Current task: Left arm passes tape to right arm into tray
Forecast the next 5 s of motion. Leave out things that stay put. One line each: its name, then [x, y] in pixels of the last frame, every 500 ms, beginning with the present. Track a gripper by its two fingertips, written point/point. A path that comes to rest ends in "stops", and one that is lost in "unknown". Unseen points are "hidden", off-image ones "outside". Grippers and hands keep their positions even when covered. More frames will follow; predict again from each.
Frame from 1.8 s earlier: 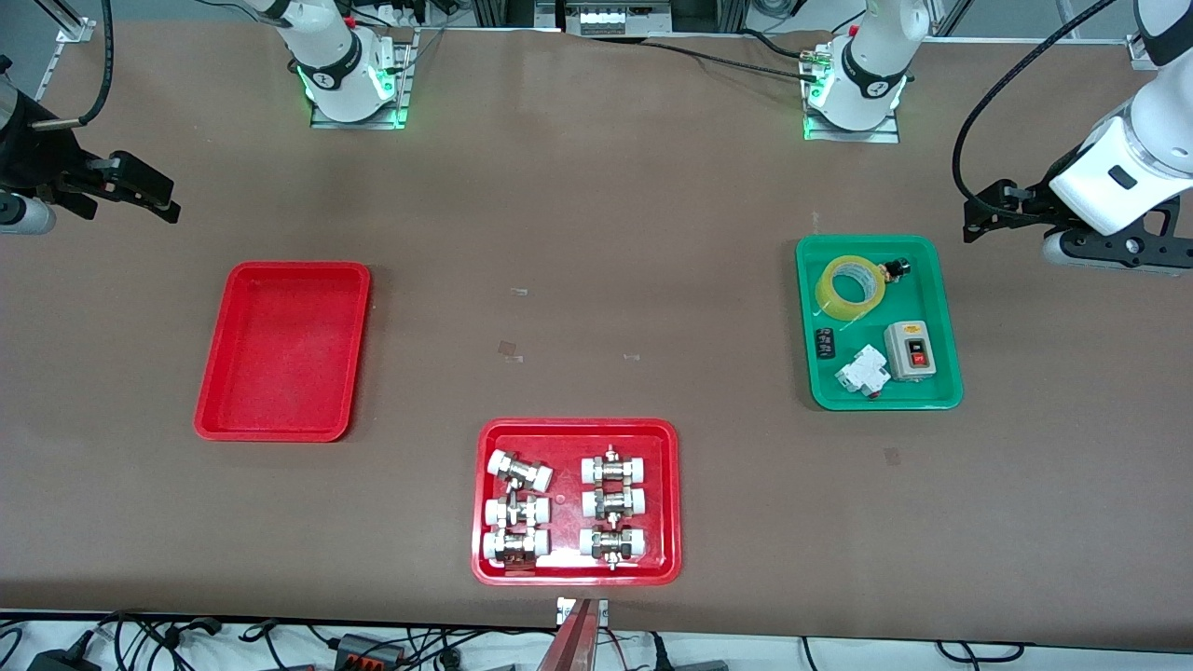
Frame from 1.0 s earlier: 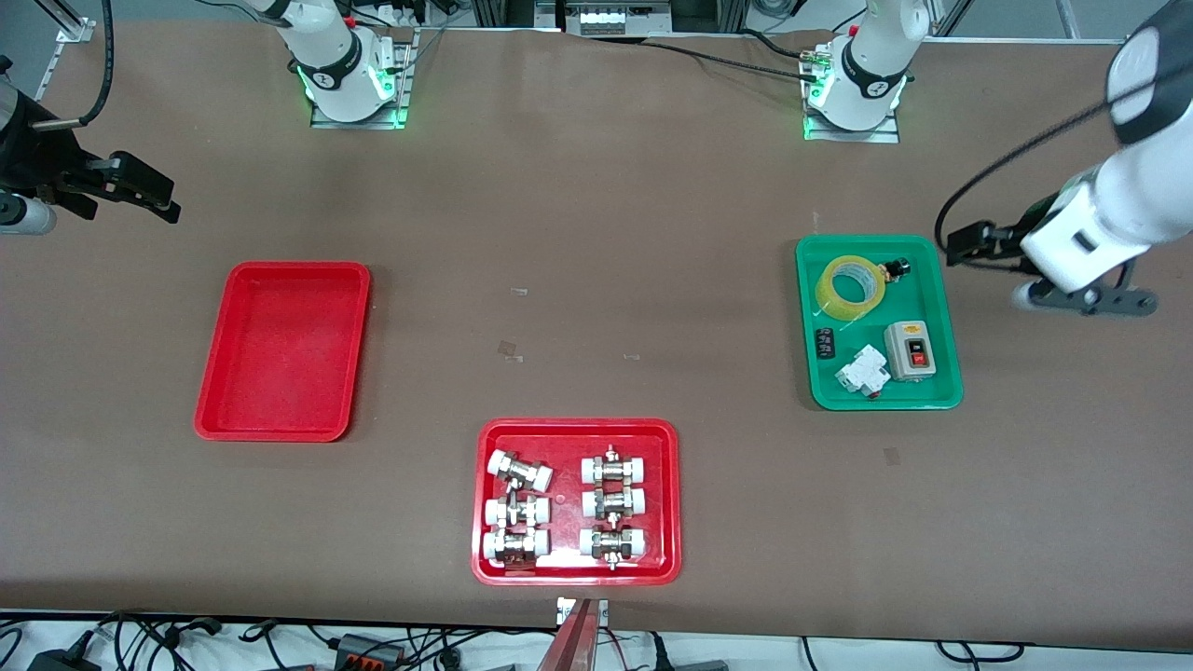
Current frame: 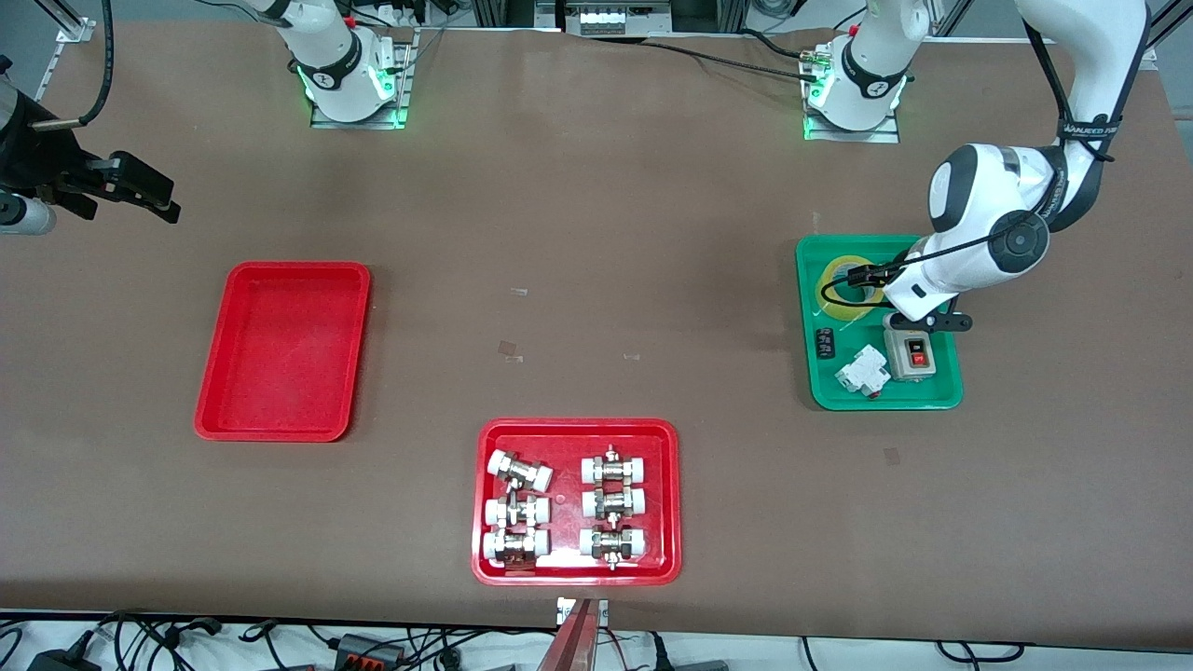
yellow tape roll: [850, 287] [850, 287] [850, 287] [854, 290] [858, 289] [894, 278] [858, 257] [718, 272] [575, 305] [522, 331] [493, 353]
robot's left gripper: [853, 284]/[902, 284] [847, 284]/[894, 283] [851, 287]/[886, 286] [872, 289]/[883, 288] [876, 288]/[887, 287] [925, 279]/[937, 278] [898, 249]/[913, 251] [744, 263]/[756, 260] [598, 286]/[607, 279] [535, 304]/[541, 293] [495, 325]/[498, 314]
robot's right gripper: [96, 212]/[173, 216] [96, 212]/[172, 216] [95, 212]/[172, 216] [95, 212]/[172, 216] [95, 213]/[172, 216] [95, 213]/[172, 216] [94, 212]/[171, 216] [105, 208]/[182, 211] [179, 213]/[240, 207] [298, 279]/[331, 263] [407, 336]/[436, 319]

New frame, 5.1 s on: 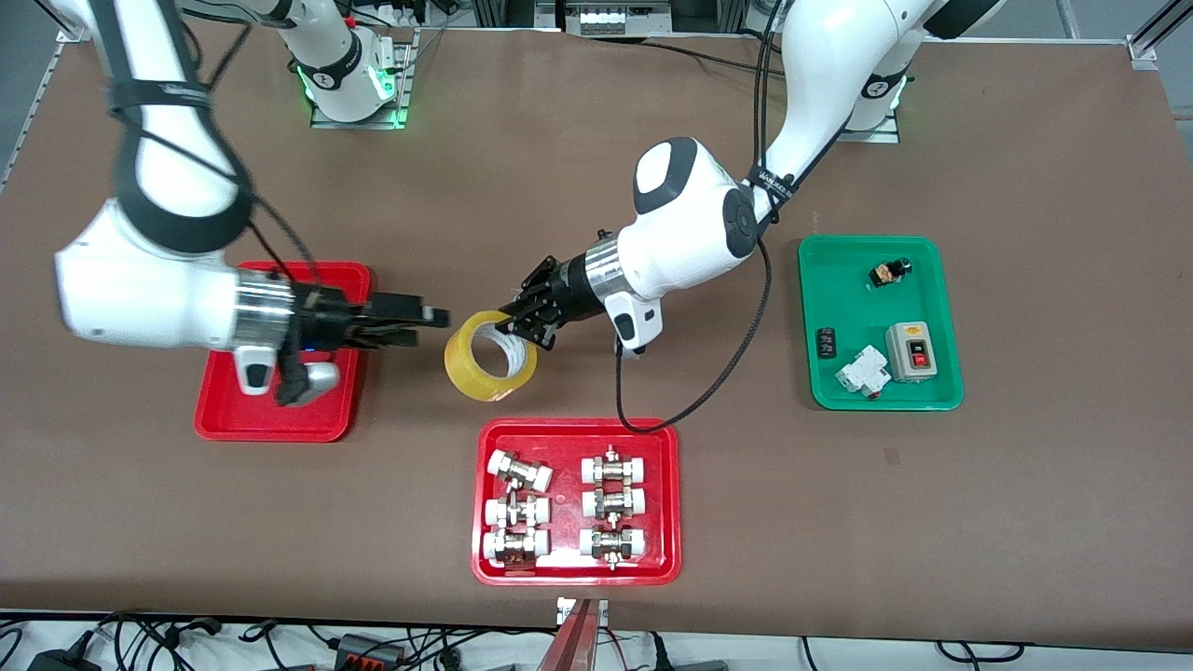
yellow tape roll: [490, 356] [487, 360] [487, 361] [470, 359] [402, 346] [335, 334] [304, 325] [278, 338] [287, 352] stops
robot's left gripper: [496, 328]/[498, 316] [492, 331]/[494, 319] [492, 333]/[494, 321] [511, 364]/[521, 330] [618, 365]/[653, 321] [716, 339]/[769, 313] [828, 307]/[890, 294] [913, 288]/[981, 291] [957, 283]/[1024, 292] [993, 272]/[1067, 276] [998, 269]/[1073, 273]
robot's right gripper: [419, 339]/[450, 321] [452, 352]/[485, 333] [460, 354]/[479, 342] [460, 354]/[479, 343] [394, 357]/[410, 349] [287, 330]/[297, 319] [283, 323]/[290, 311] [250, 348]/[273, 318] [217, 363]/[251, 324] [161, 283]/[223, 261] [128, 193]/[203, 186]

